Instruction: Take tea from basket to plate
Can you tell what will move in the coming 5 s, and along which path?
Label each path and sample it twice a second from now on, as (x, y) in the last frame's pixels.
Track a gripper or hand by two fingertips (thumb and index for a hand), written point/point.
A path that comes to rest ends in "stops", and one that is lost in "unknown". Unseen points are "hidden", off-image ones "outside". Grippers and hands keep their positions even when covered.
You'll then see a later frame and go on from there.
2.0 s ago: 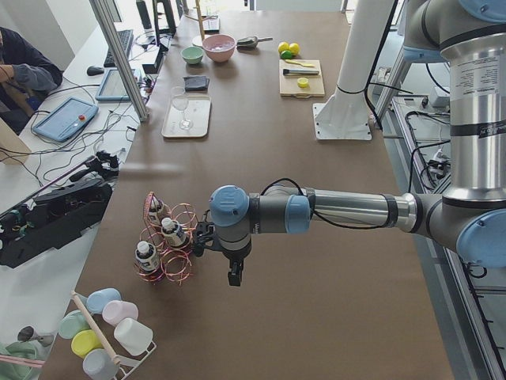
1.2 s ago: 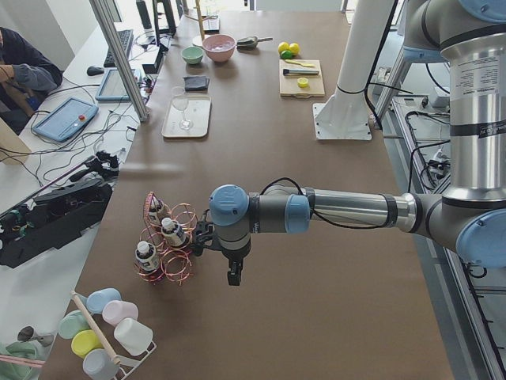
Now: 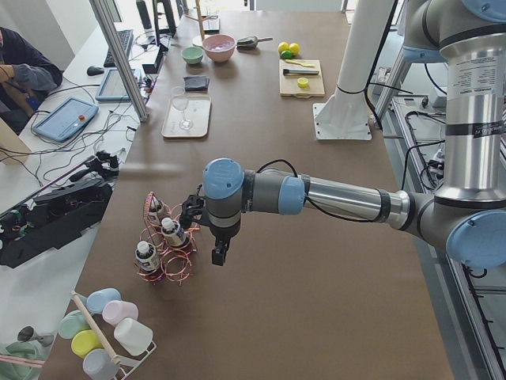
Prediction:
robot's left gripper: (222, 261)/(230, 234) (199, 252)/(217, 227) (158, 240)/(186, 223) (145, 226)/(178, 215) (135, 203)/(167, 197) (127, 201)/(158, 196) (134, 210)/(162, 207) (133, 209)/(163, 206) (135, 211)/(164, 208) (142, 212)/(159, 210) (146, 211)/(154, 210)

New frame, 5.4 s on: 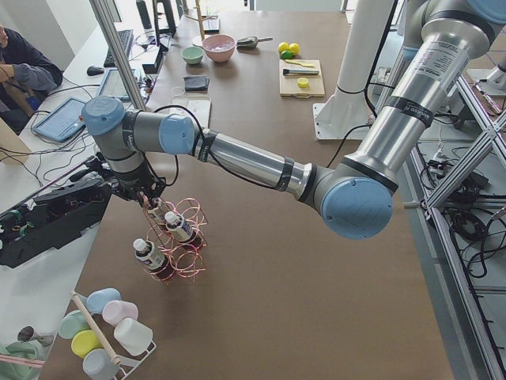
copper wire basket: (175, 240) (172, 221) (191, 190) (211, 159) (230, 132) (242, 120) (253, 108) (260, 103) (258, 105) stops
tea bottle: (160, 215) (157, 196) (178, 167) (200, 137) (220, 112) (231, 102) (243, 93) (250, 88) (248, 89) stops
tea bottle: (154, 260) (153, 240) (173, 207) (193, 174) (212, 145) (227, 131) (241, 119) (249, 115) (246, 116) stops
tea bottle: (183, 231) (183, 213) (201, 184) (221, 154) (239, 128) (250, 116) (261, 105) (267, 100) (266, 102) stops
robot's left gripper: (145, 206)/(152, 205) (152, 177)/(160, 177) (166, 137)/(173, 138) (194, 103)/(201, 104) (216, 83)/(222, 83) (230, 75)/(236, 75) (247, 67)/(252, 67) (250, 69)/(255, 69) stops
robot's right gripper: (247, 4)/outside (247, 4)/outside (247, 4)/outside (247, 4)/outside (247, 5)/outside (240, 13)/(238, 7) (237, 33)/(233, 28) (234, 43)/(226, 40) (235, 49)/(222, 45) (239, 56)/(224, 51) (239, 60)/(225, 55)

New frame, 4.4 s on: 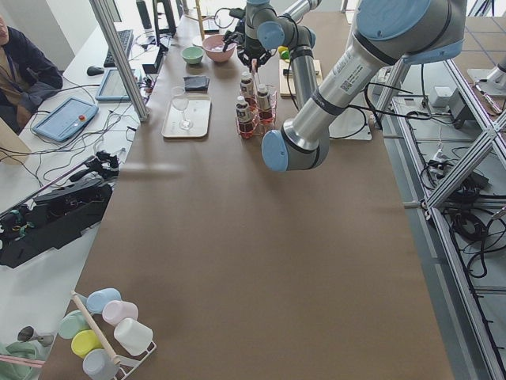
tea bottle: (247, 90) (247, 91) (246, 92) (246, 93) (246, 93) (246, 92) (245, 91) (246, 85) (236, 73) (222, 60) (204, 65)
robot's right gripper: (238, 56)/(224, 51) (238, 58)/(224, 54) (244, 66)/(230, 62) (250, 74)/(236, 70) (251, 77)/(237, 73) (248, 79)/(236, 75) (243, 80)/(238, 78) (243, 71)/(238, 69) (230, 55)/(225, 53) (216, 40)/(211, 38) (199, 45)/(195, 42)

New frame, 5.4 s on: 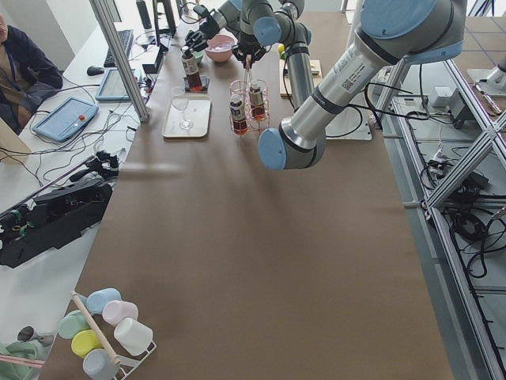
copper wire basket: (249, 103) (237, 105) (225, 110) (207, 132) (196, 164) (185, 197) (178, 219) (175, 223) (172, 228) stops
tea bottle: (191, 70) (191, 78) (191, 85) (191, 88) stops
tea bottle: (238, 114) (226, 118) (213, 124) (193, 148) (180, 181) (167, 214) (157, 237) (154, 241) stops
tea bottle: (256, 101) (245, 103) (233, 108) (217, 128) (206, 159) (194, 190) (186, 212) (183, 217) (180, 223) (183, 222) (184, 222)
person's hand: outside outside outside outside outside outside outside outside (6, 84)/(2, 93) (11, 77)/(8, 86) (14, 72)/(12, 81)
robot's left gripper: (245, 68)/(250, 68) (232, 66)/(238, 66) (213, 74)/(219, 74) (194, 91)/(201, 92) (172, 125)/(180, 125) (160, 163)/(168, 163) (152, 186)/(160, 186) (150, 198)/(157, 198) (149, 199)/(157, 199) (142, 197)/(163, 197) (142, 196)/(173, 196)
robot's right gripper: (186, 53)/(182, 50) (185, 65)/(182, 62) (185, 68)/(182, 65) (183, 69)/(180, 66) (185, 74)/(183, 71) (187, 75)/(182, 68) (188, 72)/(181, 63) (184, 52)/(178, 45) (194, 31)/(194, 25) (220, 28)/(223, 19) (240, 16)/(243, 7)

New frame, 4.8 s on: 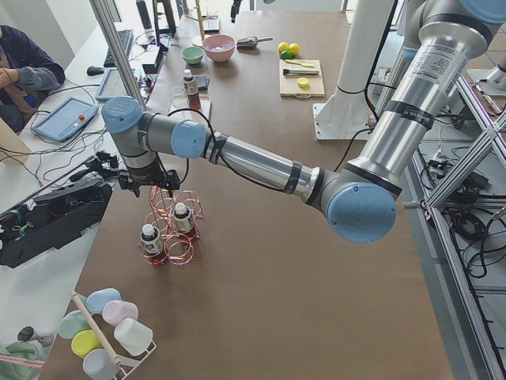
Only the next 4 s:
robot's left gripper: (140, 195)/(171, 196) (146, 201)/(177, 198) (155, 223)/(185, 207) (200, 254)/(218, 226) (218, 265)/(227, 234) (228, 278)/(234, 248) (231, 285)/(238, 257) (229, 284)/(236, 255) (231, 281)/(237, 252)
robot's right gripper: (234, 21)/(237, 12) (249, 9)/(250, 2) (253, 9)/(253, 3) stops

